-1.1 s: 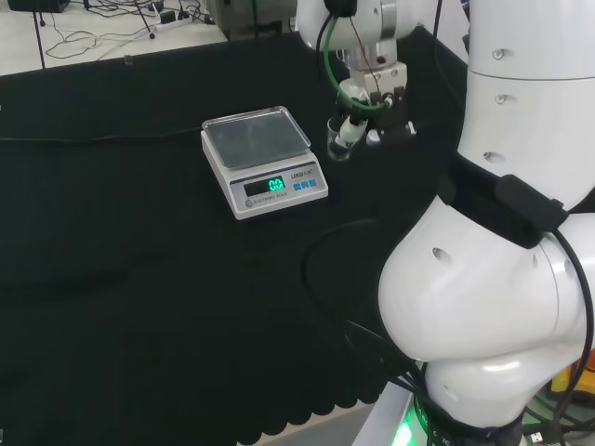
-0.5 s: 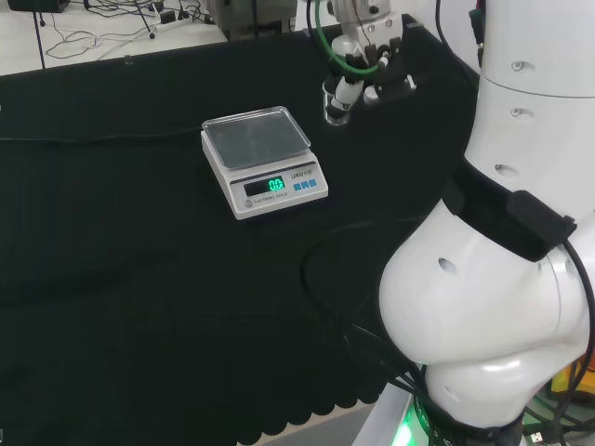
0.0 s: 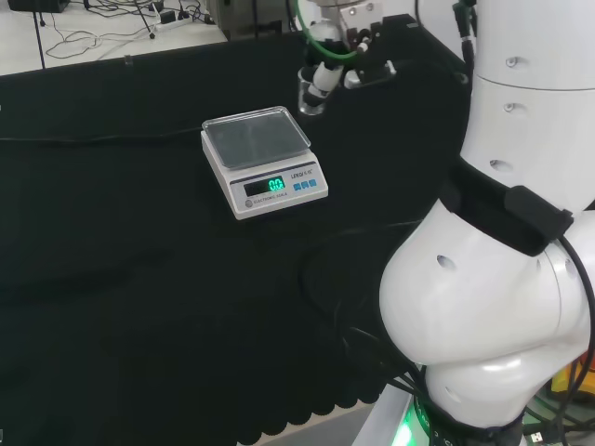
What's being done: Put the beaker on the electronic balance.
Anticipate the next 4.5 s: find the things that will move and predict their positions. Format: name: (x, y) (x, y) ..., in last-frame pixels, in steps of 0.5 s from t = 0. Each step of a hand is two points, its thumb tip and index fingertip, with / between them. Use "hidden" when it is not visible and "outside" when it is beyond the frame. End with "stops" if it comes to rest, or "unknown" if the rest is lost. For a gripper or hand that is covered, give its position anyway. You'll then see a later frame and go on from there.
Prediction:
clear glass beaker: (311, 91) (272, 111) (261, 124) (262, 127) (267, 126) stops
robot hand: (311, 100)/(311, 77) (272, 120)/(271, 97) (261, 131)/(259, 108) (261, 134)/(260, 111) (266, 133)/(265, 110) (268, 133)/(268, 109) (266, 129)/(267, 101) (267, 115)/(271, 82) (267, 101)/(274, 63) (268, 89)/(276, 48)

